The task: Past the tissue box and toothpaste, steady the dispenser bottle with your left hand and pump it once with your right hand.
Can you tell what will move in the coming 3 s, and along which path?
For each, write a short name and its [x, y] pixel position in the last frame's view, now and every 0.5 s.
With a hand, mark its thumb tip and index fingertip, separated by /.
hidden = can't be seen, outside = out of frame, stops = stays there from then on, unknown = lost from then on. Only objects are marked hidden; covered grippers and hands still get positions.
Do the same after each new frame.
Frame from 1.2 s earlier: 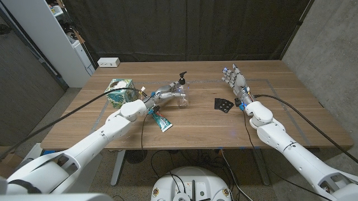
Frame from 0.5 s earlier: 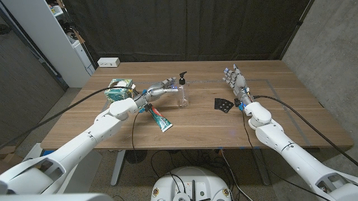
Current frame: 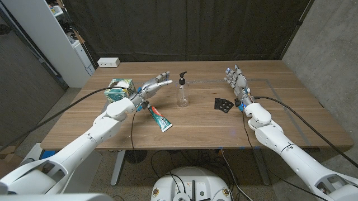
left robot hand: [172, 82]/[168, 72] [169, 79]/[165, 72] [166, 76]/[162, 72] [163, 73]/[159, 71] [158, 73]/[156, 71] [155, 71]/[154, 71] [153, 69]/[153, 71]

